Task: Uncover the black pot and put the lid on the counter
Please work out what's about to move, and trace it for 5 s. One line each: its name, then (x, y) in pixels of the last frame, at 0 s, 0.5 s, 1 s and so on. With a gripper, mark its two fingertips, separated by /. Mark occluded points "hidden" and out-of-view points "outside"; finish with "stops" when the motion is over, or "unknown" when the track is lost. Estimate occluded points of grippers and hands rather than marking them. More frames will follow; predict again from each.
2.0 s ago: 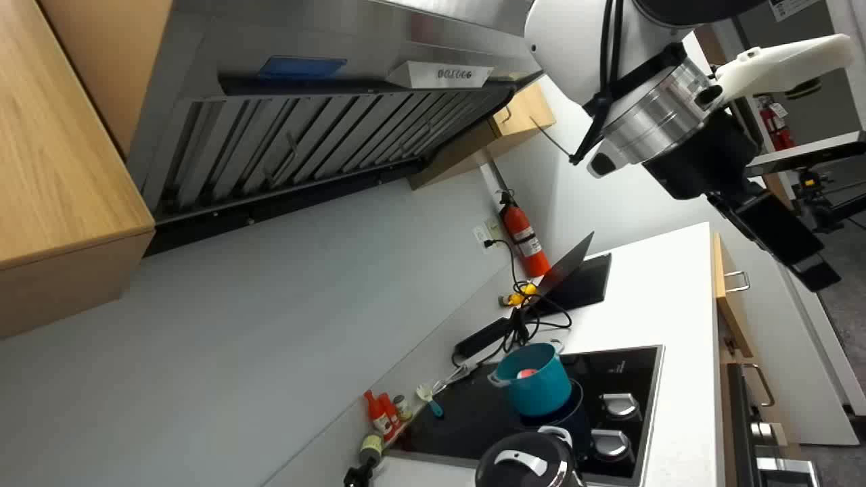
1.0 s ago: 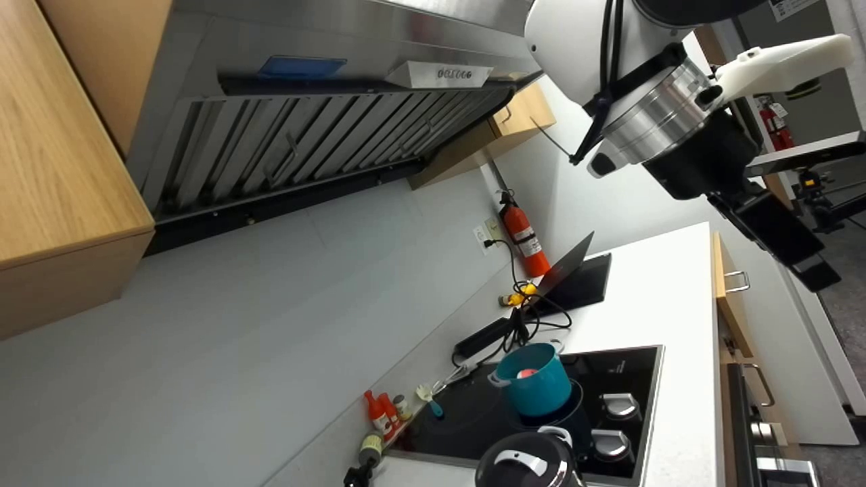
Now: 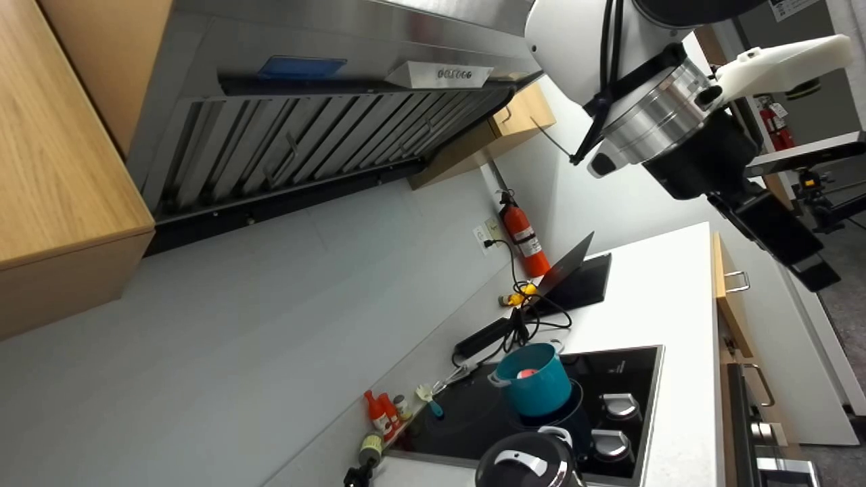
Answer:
gripper: (774, 242)/(821, 280) (758, 235)/(800, 270) (734, 224)/(771, 257) (734, 226)/(771, 259) (735, 226)/(772, 259) (727, 241)/(765, 277) (677, 280)/(707, 321) (629, 309)/(642, 354) (571, 332)/(565, 380) (538, 359)/(523, 413) (524, 393)/(502, 455)

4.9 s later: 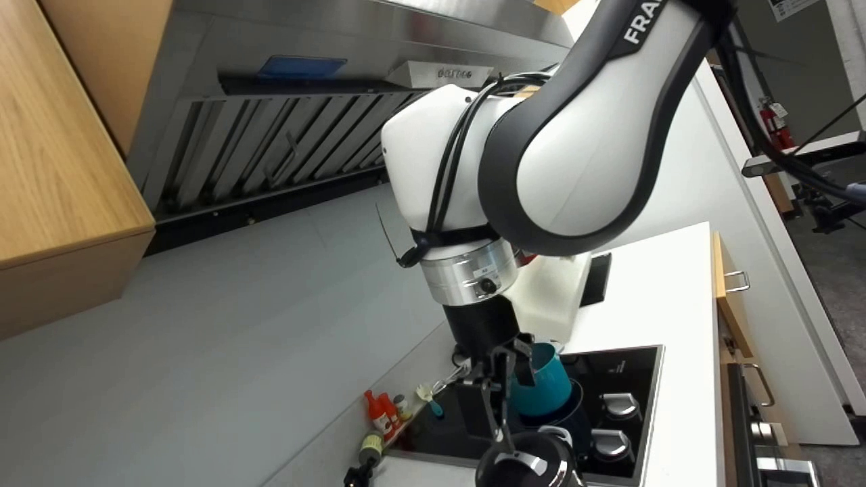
gripper: (527, 385)/(506, 445) (523, 405)/(499, 466) (527, 424)/(502, 486) (522, 444)/(506, 479) (513, 452)/(508, 463) (500, 440)/(495, 451) (498, 461)/(494, 476) outside outside outside outside

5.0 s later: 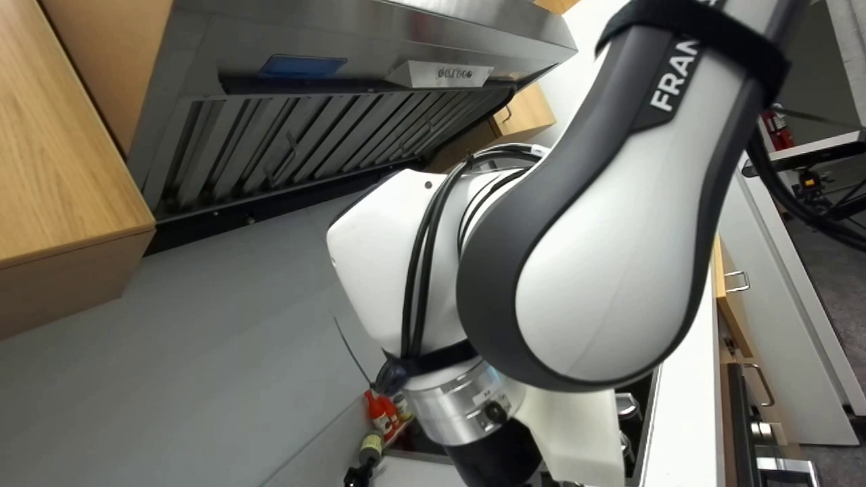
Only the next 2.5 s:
gripper: outside (557, 473)/outside (587, 431)/outside (651, 390)/(637, 460) (692, 347)/(671, 412) (712, 336)/(690, 407)

